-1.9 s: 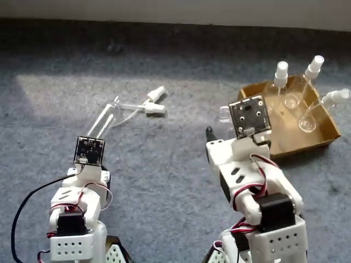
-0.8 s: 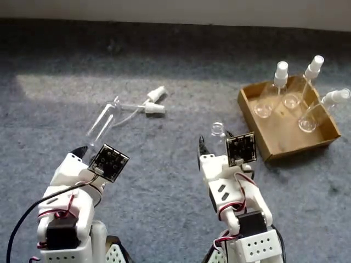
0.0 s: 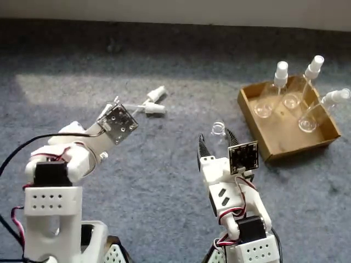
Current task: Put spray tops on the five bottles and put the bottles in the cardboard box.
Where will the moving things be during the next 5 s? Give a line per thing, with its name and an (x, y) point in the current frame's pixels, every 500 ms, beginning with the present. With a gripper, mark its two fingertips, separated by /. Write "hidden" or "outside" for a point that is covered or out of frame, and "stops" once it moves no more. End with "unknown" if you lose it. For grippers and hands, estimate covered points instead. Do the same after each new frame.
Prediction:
clear plastic bottle: (218, 142) (219, 139) (219, 139) (219, 139) (219, 139) (217, 140) (213, 140) (204, 143) (195, 145) stops
white spray top with tube: (147, 108) (147, 108) hidden hidden (148, 113) (152, 103) (159, 86) hidden hidden hidden hidden
clear plastic bottle: (104, 122) (104, 122) hidden hidden hidden hidden (121, 138) (121, 138) (121, 138) (121, 138) hidden
left gripper: (94, 125)/(103, 138) (134, 111)/(139, 125) (149, 104)/(151, 118) (149, 105)/(150, 117) (148, 107)/(149, 116) (152, 99)/(154, 107) (158, 85)/(163, 93) (164, 69)/(171, 76) (173, 56)/(182, 62) (176, 66)/(185, 73) (208, 77)/(220, 85)
right gripper: (201, 133)/(226, 128) (202, 128)/(228, 124) (202, 128)/(228, 124) (202, 128)/(228, 124) (202, 128)/(228, 124) (199, 129)/(225, 124) (195, 130)/(221, 124) (187, 133)/(212, 125) (177, 136)/(201, 127) stops

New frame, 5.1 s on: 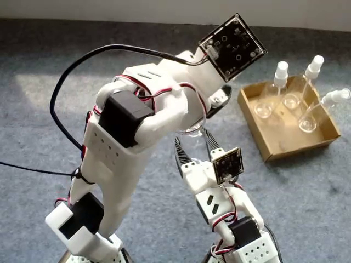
white spray top with tube: hidden hidden (197, 94) (199, 85) (190, 70) (192, 76) (188, 79) (170, 83) (174, 86) (187, 92) (186, 91)
left gripper: (217, 79)/(229, 88) (200, 85)/(212, 95) (183, 92)/(195, 101) (190, 87)/(203, 95) (179, 59)/(203, 68) (182, 72)/(205, 78) (178, 77)/(201, 81) (158, 81)/(184, 82) (163, 81)/(188, 84) (175, 87)/(200, 93) (173, 86)/(199, 91)

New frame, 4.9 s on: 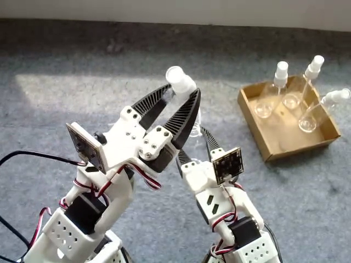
white spray top with tube: (185, 89) (189, 100) (191, 110) (191, 119) (190, 128) (190, 134) (190, 135) (192, 135) (191, 134) (189, 132) (193, 131)
left gripper: (172, 84)/(199, 88) (177, 93)/(201, 100) (180, 102)/(202, 110) (179, 112)/(201, 119) (179, 121)/(200, 128) (178, 127)/(200, 134) (179, 127)/(201, 134) (181, 126)/(202, 134) (177, 127)/(202, 140) (170, 130)/(200, 152) (147, 137)/(174, 155)

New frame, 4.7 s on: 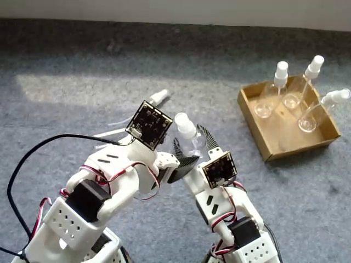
clear plastic bottle: (195, 146) (202, 146) (208, 146) (237, 138) (267, 116) (288, 102) (297, 102) (296, 106) (292, 110) (289, 114) (289, 113)
white spray top with tube: (188, 132) (196, 130) (203, 128) (237, 121) (272, 98) (297, 84) (311, 88) (309, 93) (304, 97) (301, 100) (301, 99)
left gripper: (167, 131)/(200, 157) (135, 140)/(157, 154) (103, 148)/(114, 150) (99, 157)/(109, 160) (100, 165)/(109, 168) (101, 167)/(110, 170) (101, 167)/(111, 170) (101, 167)/(111, 170) stops
right gripper: (175, 138)/(197, 124) (182, 136)/(205, 124) (190, 135)/(213, 124) (217, 116)/(251, 115) (248, 92)/(287, 95) (276, 80)/(308, 86) (290, 83)/(318, 92) (289, 88)/(315, 97) (286, 93)/(311, 102) (283, 97)/(307, 105) (283, 95)/(306, 104)

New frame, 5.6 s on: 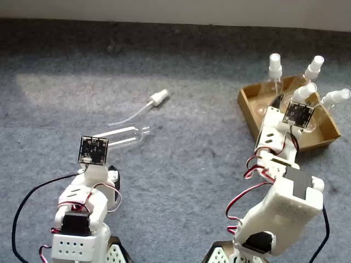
clear bottle with spray top: (270, 88) (270, 88) (269, 88) (269, 88) (258, 82) (248, 83) (249, 83) (249, 83) (249, 84) (250, 85) (253, 87)
right gripper: (282, 94)/(305, 102) (283, 93)/(308, 104) (283, 93)/(311, 106) (283, 93)/(313, 107) (278, 92)/(309, 106) (278, 92)/(309, 106) (278, 91)/(310, 104) (279, 91)/(310, 103) (279, 90)/(311, 101) (280, 89)/(313, 99) (282, 86)/(315, 95)

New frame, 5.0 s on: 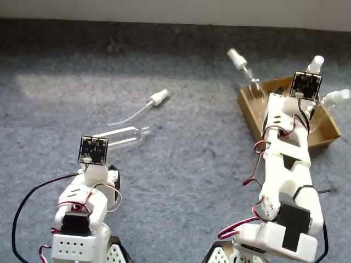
clear bottle with spray top: (253, 87) (255, 97) (256, 97) (256, 97) (256, 97) (256, 97) (256, 97) hidden (256, 97) stops
left gripper: (101, 163)/(111, 165) (101, 163)/(111, 165) (101, 163)/(111, 165) (101, 163)/(111, 165) (101, 163)/(111, 165) (101, 163)/(111, 165) (97, 163)/(107, 165) (76, 163)/(86, 164) (65, 164)/(74, 163) (61, 165)/(70, 164) (58, 166)/(67, 165)
right gripper: (282, 86)/(315, 95) (285, 77)/(318, 87) (286, 75)/(320, 84) (284, 76)/(317, 82) (286, 71)/(320, 78) (287, 65)/(323, 72) (273, 61)/(311, 65) (200, 81)/(237, 75) (133, 113)/(163, 104) (117, 123)/(143, 112) (110, 139)/(128, 120)

